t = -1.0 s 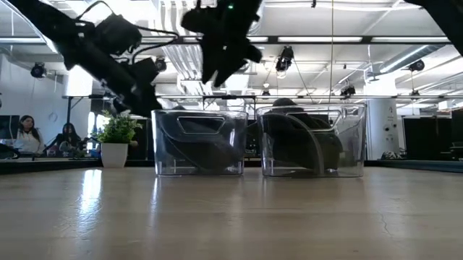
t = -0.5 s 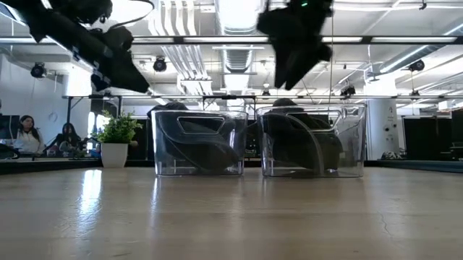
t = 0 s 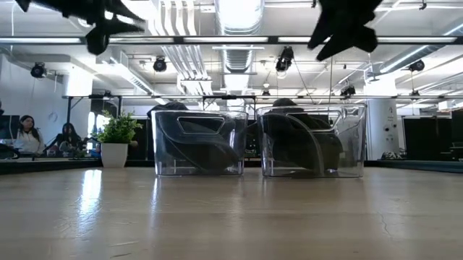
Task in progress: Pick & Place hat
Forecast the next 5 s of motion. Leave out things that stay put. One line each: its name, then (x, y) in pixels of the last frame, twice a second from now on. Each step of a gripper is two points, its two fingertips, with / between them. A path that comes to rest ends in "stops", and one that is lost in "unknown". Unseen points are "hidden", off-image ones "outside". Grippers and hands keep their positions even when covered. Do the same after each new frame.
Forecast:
robot's left gripper: (144, 38)/(146, 31) (158, 46)/(158, 36) (149, 10)/outside (147, 55)/(145, 46) (132, 65)/(130, 56) (119, 71)/(114, 67) (118, 76)/(114, 70) stops
robot's right gripper: (308, 54)/(315, 63) (385, 16)/(379, 32) outside outside/(380, 15) (393, 58)/(377, 73) (393, 63)/(377, 77) (393, 63)/(377, 77) (402, 44)/(382, 56) (397, 39)/(378, 52) (396, 43)/(377, 56) (396, 43)/(377, 56)

